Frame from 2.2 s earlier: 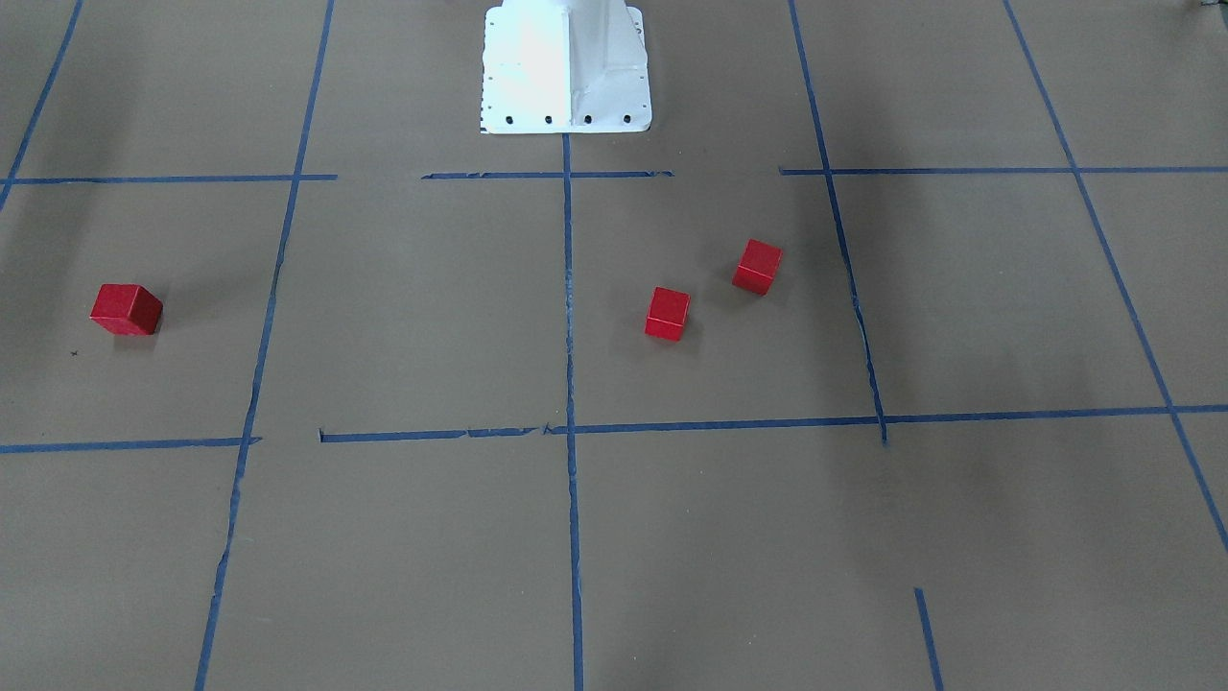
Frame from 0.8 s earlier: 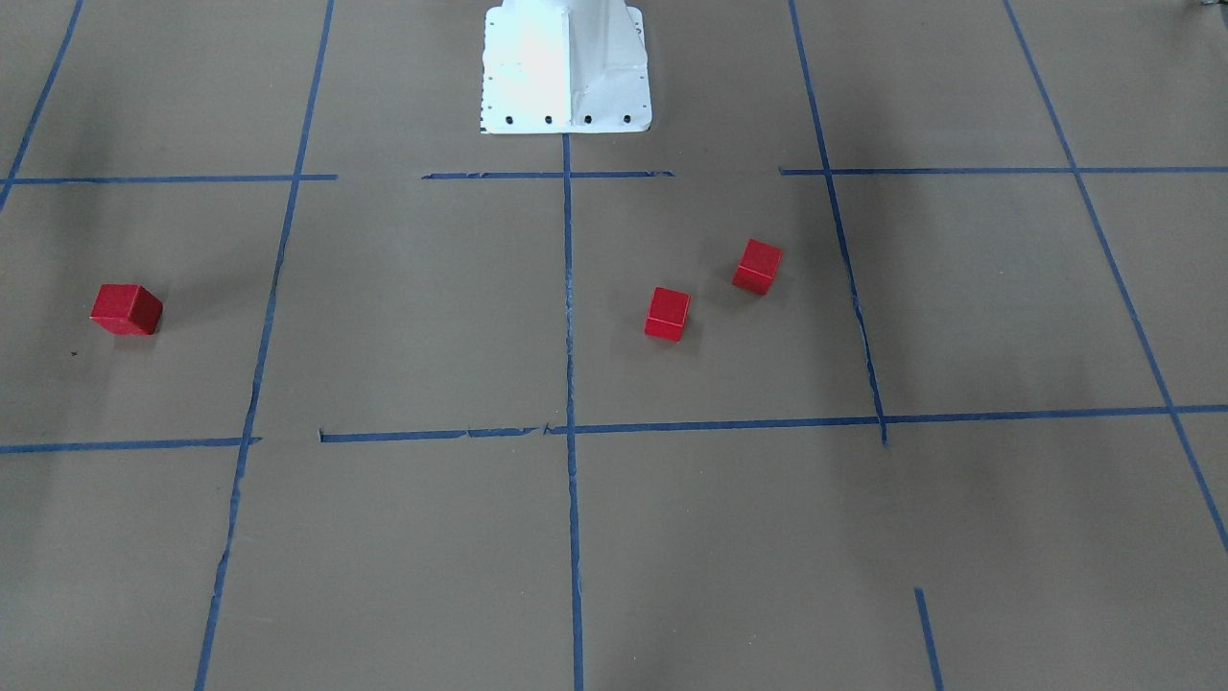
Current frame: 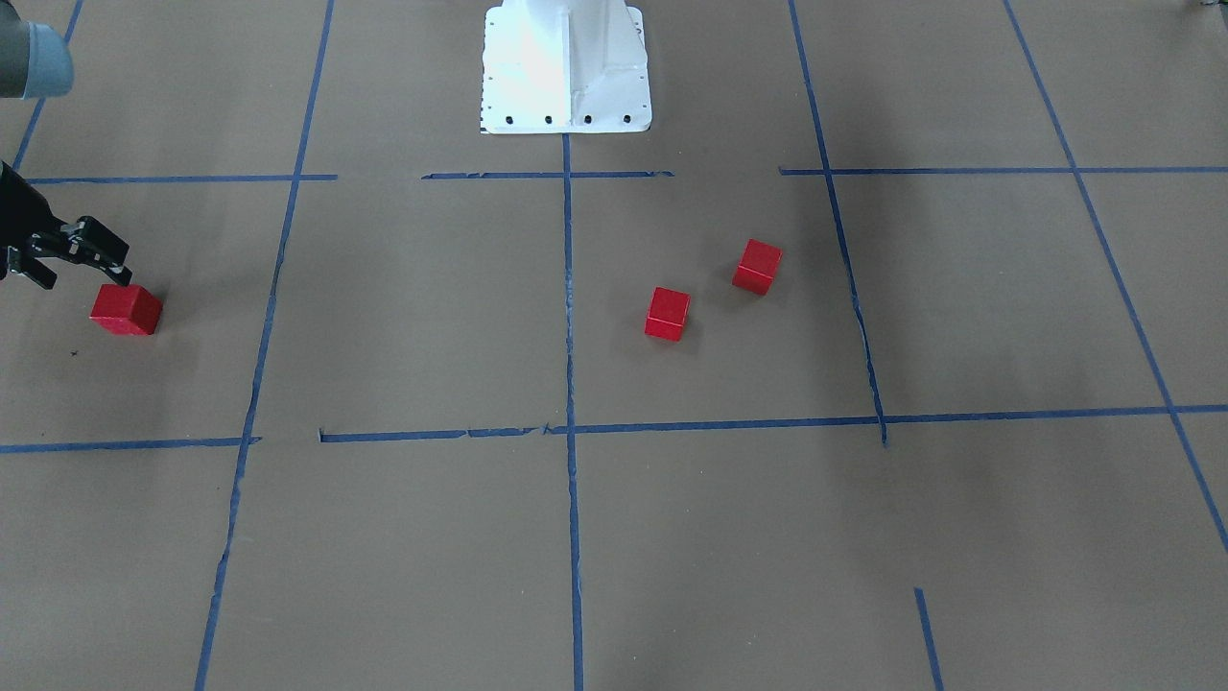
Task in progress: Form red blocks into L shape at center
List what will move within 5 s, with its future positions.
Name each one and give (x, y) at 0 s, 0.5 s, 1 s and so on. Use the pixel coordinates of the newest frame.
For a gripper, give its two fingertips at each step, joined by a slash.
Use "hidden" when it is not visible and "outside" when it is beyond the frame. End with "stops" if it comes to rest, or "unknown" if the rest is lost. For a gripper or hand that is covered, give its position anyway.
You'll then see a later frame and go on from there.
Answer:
red cube: (127, 309) (127, 309) (127, 309) (135, 306) (149, 302) (306, 314) (403, 305) (497, 294) (568, 286) stops
robot's right gripper: (128, 282)/(59, 284) (149, 303)/(80, 305) (157, 309)/(89, 310) (163, 309)/(101, 310) (180, 302)/(140, 306) (328, 310)/(287, 318) (529, 310)/(489, 312) (586, 298)/(548, 297) (588, 290)/(551, 288) stops

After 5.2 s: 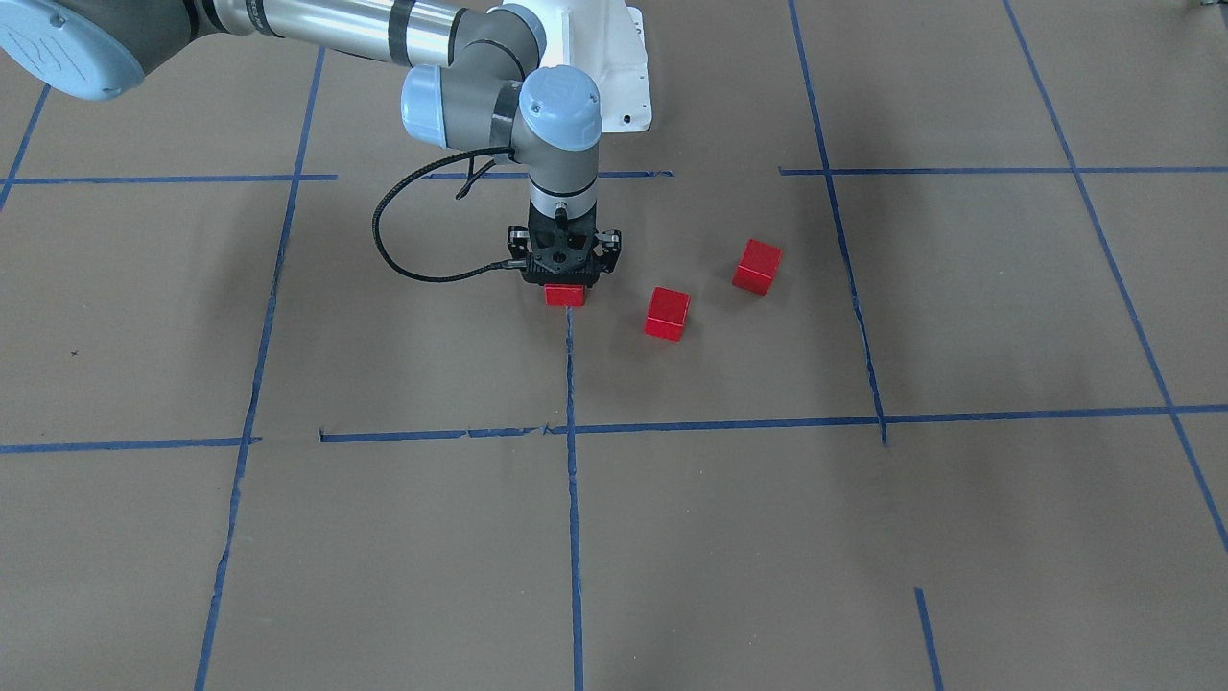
robot's left gripper: outside outside outside outside/(1224, 197) outside/(1153, 218) (1054, 280)/(986, 238) (878, 287)/(812, 247) (741, 289)/(677, 259) (705, 295)/(641, 277) (704, 305)/(640, 291) (694, 317)/(631, 304)
robot's right gripper: (589, 285)/(546, 283) (605, 280)/(540, 279) (565, 313)/(491, 311) (375, 353)/(289, 358) (104, 358)/(4, 381) outside outside outside stops

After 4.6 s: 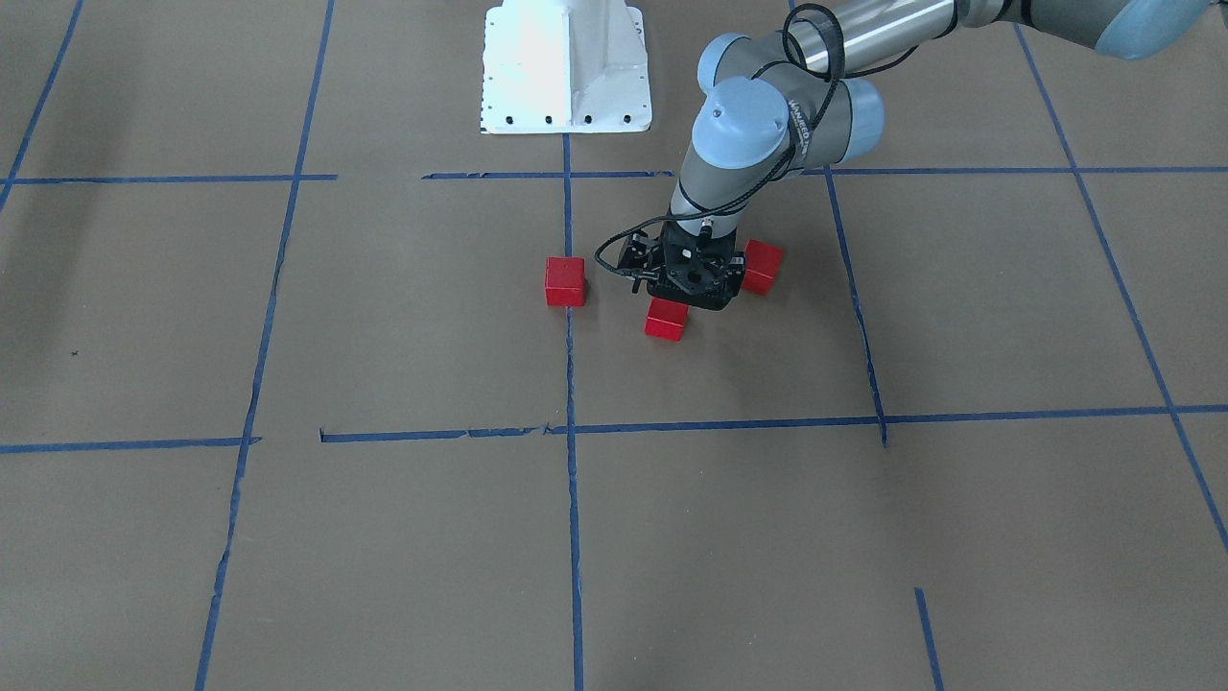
red cube: (668, 315) (667, 315) (666, 315) (656, 314) (622, 309) (590, 315) (566, 320) (564, 317) (562, 315) hidden hidden
robot's left gripper: (702, 306)/(638, 293) (695, 319)/(632, 306) (694, 329)/(637, 318) (680, 328)/(643, 321) (641, 321)/(602, 316) (592, 334)/(552, 331) (583, 330)/(543, 328) (580, 326)/(541, 324) (581, 327)/(542, 325) (583, 333)/(546, 331) (583, 338)/(545, 336)

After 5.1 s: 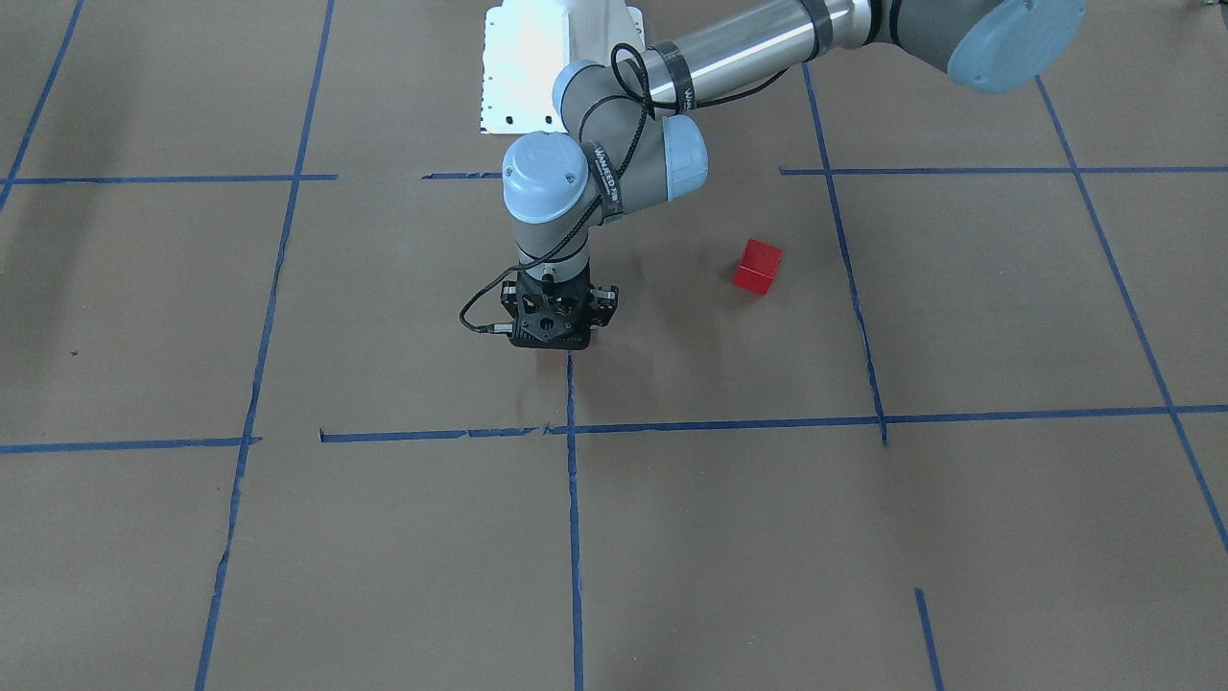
robot's left gripper: (583, 338)/(545, 336) (584, 336)/(546, 335) (583, 335)/(545, 333) (583, 334)/(545, 333) (585, 334)/(547, 332) (584, 333)/(546, 332) (584, 333)/(546, 332) (583, 332)/(546, 331) (584, 332)/(546, 331) (589, 331)/(543, 330) (593, 315)/(528, 313)

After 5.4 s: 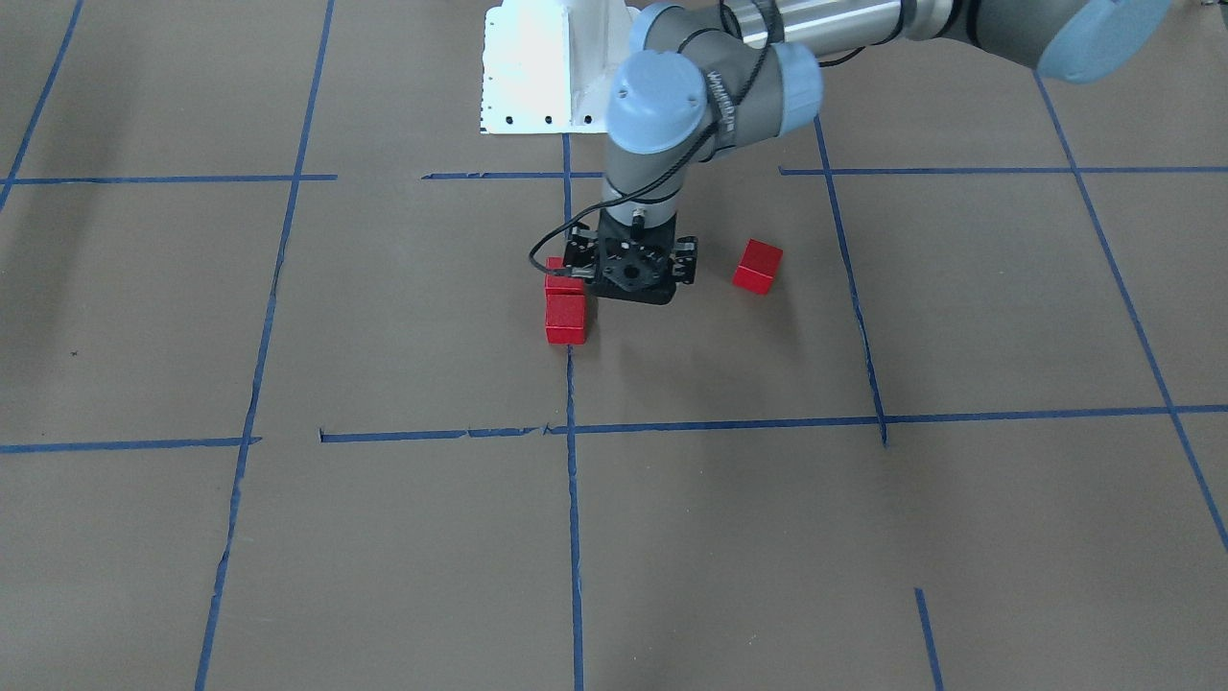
red cube: (758, 267) (758, 267) (758, 267) (758, 267) (757, 268) (756, 268) (754, 268) (752, 268) (749, 267) (729, 270) (694, 275)
robot's left gripper: (658, 296)/(590, 287) (776, 271)/(709, 251) (798, 264)/(734, 248) (777, 260)/(715, 247) (780, 262)/(718, 249) (787, 268)/(724, 255) (785, 273)/(723, 259) (785, 282)/(724, 269) (771, 284)/(733, 276) (748, 285)/(710, 278) (732, 275)/(696, 287)

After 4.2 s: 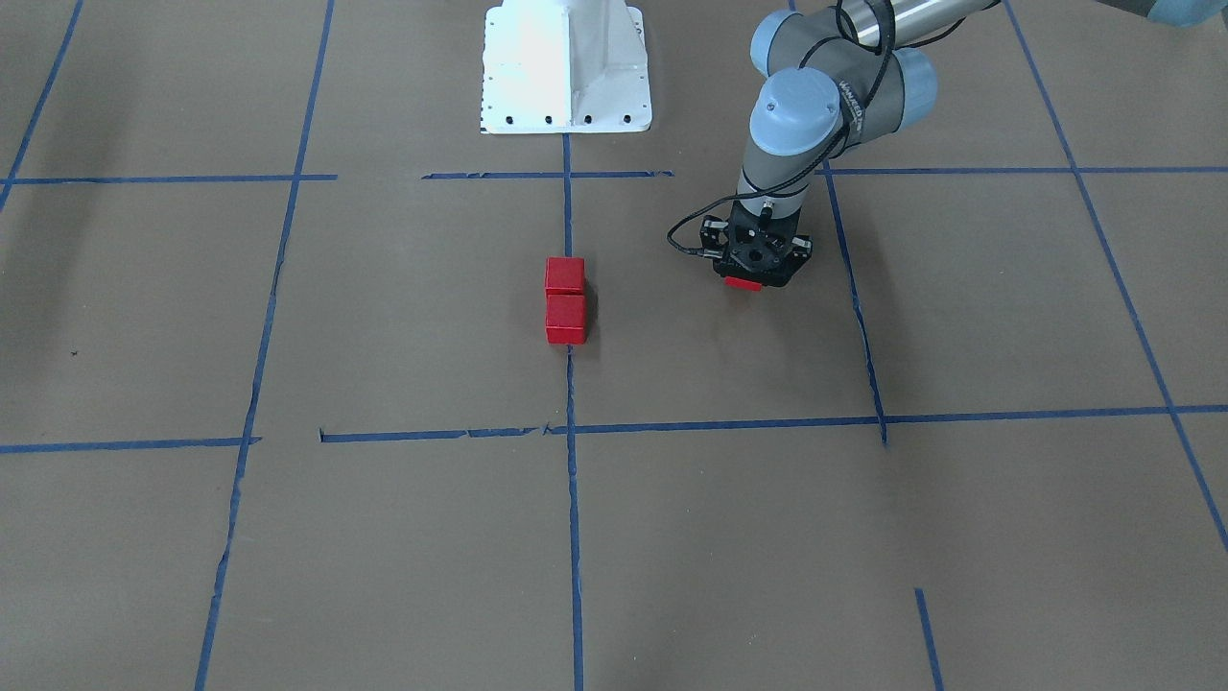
red cube: (748, 267) (714, 272) (679, 277) (648, 285) (626, 302) (610, 315) (607, 315) (604, 315) stops
robot's left gripper: (763, 284)/(726, 276) (742, 282)/(703, 281) (712, 271)/(684, 293) (659, 285)/(649, 318) (636, 315)/(634, 350) (618, 307)/(615, 340) (614, 307)/(611, 340) (616, 310)/(613, 342) (613, 312)/(613, 345) stops

